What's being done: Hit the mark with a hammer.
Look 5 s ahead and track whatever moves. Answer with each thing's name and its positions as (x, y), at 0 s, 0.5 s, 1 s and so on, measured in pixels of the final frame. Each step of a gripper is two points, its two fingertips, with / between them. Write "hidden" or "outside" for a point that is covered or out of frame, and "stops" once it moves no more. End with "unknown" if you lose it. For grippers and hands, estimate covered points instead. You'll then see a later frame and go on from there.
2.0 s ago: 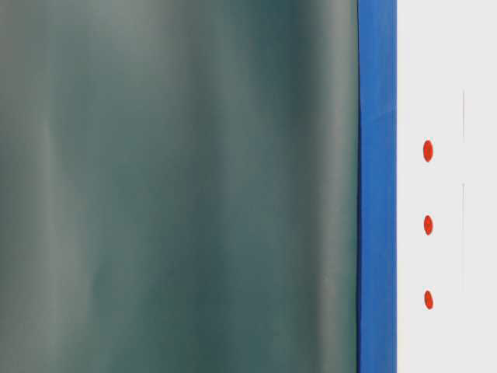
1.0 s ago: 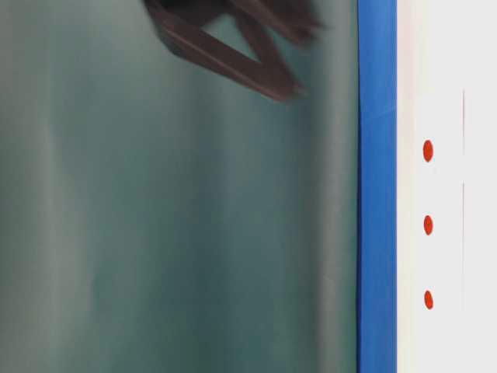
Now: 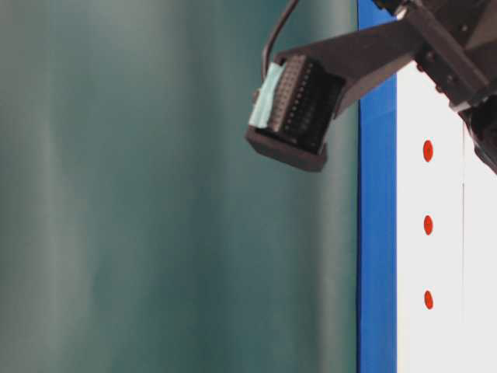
wooden mallet: hidden hidden (455, 267) (314, 256) (266, 236) (229, 235) (174, 241) stops
robot's left gripper: outside outside outside outside outside outside outside outside outside outside (135, 358)/(109, 371)
robot's right gripper: outside outside (466, 254)/(459, 252) (315, 246)/(317, 245) (269, 243)/(268, 239) (224, 246)/(220, 244) (181, 251)/(168, 249) stops

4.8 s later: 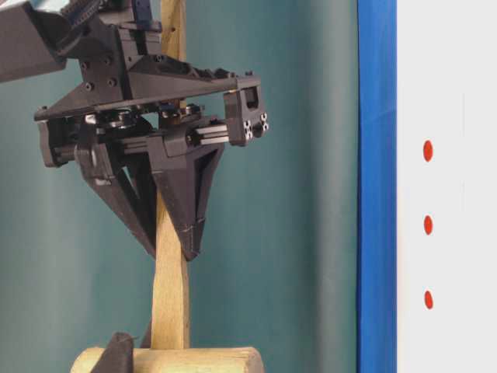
wooden mallet: (170, 241) (175, 241) (194, 242) (199, 242) (211, 243) (211, 243) (212, 239) (218, 220) (222, 202) (220, 195) (223, 180)
robot's left gripper: (143, 354)/outside (138, 359)/outside (145, 360)/outside (146, 361)/outside (139, 369)/outside (140, 369)/outside (143, 365)/outside outside outside outside outside
robot's right gripper: (179, 251)/(165, 250) (183, 251)/(169, 250) (218, 251)/(167, 253) (227, 234)/(167, 229) (256, 215)/(234, 211) (249, 211)/(248, 211) (251, 210)/(250, 210) (252, 173)/(252, 173) (262, 141)/(262, 142) (255, 157)/(255, 157) (279, 160)/(278, 159)

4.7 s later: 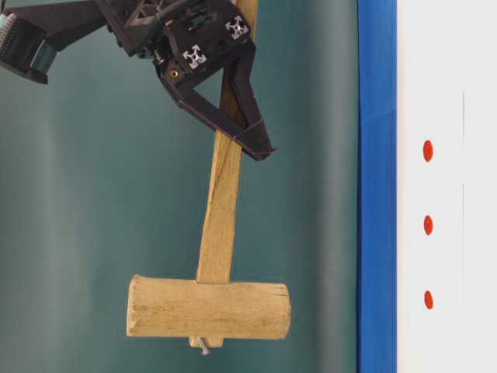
wooden mallet: (220, 192) (226, 171) (232, 149) (239, 128) (333, 133) (337, 118) (271, 74) (343, 59) (350, 70) (315, 126) (280, 182)
robot's right gripper: (256, 158)/(256, 157) (372, 158)/(370, 157) (381, 157)/(379, 156) (275, 91)/(275, 91) (400, 79)/(398, 79) (369, 79)/(368, 78) (292, 22)/(292, 23) outside (374, 2)/(372, 3) (310, 14)/(310, 15) (298, 111)/(298, 112)

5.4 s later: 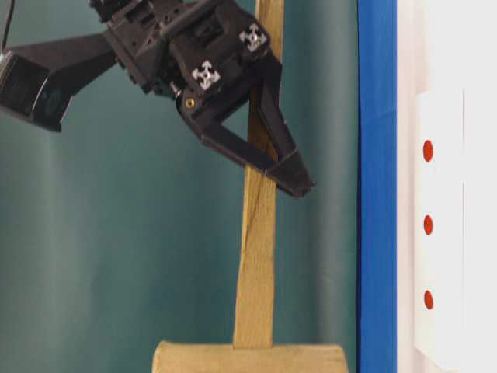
wooden mallet: (258, 225) (256, 228) (256, 228) (256, 228) (257, 229) (264, 231) (278, 237) (256, 237) (259, 237) (259, 237) (254, 233)
robot's left gripper: outside outside outside (214, 338)/(212, 371) (225, 333)/(227, 348) (230, 335)/(232, 351) (244, 338)/(245, 352) (229, 344)/(190, 346) (238, 355)/(183, 350) (236, 355)/(181, 349) (228, 352)/(171, 348)
robot's right gripper: (289, 194)/(289, 194) (286, 198)/(286, 198) (287, 198)/(286, 197) (287, 198)/(287, 197) (287, 198)/(286, 197) (283, 201)/(281, 199) (250, 210)/(244, 199) (255, 207)/(239, 203) (257, 207)/(236, 204) (276, 208)/(254, 206) (276, 204)/(271, 205)

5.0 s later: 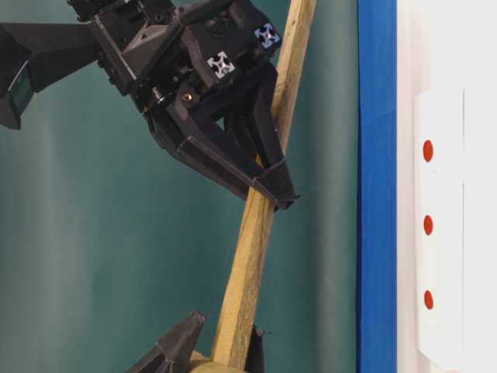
wooden mallet: (254, 233) (257, 233) (266, 228) (285, 208) (299, 203) (306, 215) (368, 236) (459, 256) hidden hidden hidden
robot's left gripper: (228, 352)/(171, 348) (234, 353)/(180, 348) (260, 356)/(155, 344) outside outside outside outside outside outside stops
robot's right gripper: (276, 204)/(272, 204) (278, 204)/(273, 205) (280, 203)/(276, 203) (288, 148)/(284, 150) (283, 125)/(280, 128) (287, 123)/(285, 126) (340, 128)/(337, 131) (433, 150)/(424, 151) outside outside outside

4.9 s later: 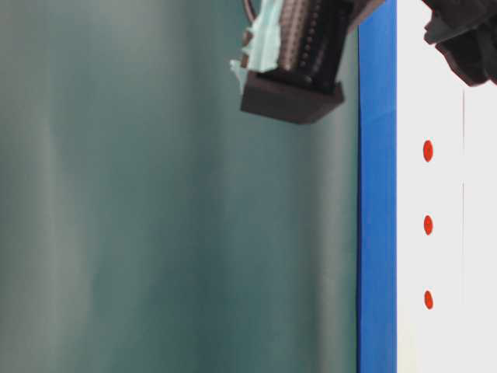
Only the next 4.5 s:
robot's right gripper: outside outside outside/(495, 120) (414, 130)/(377, 141) (245, 83)/(246, 93) outside outside outside outside outside

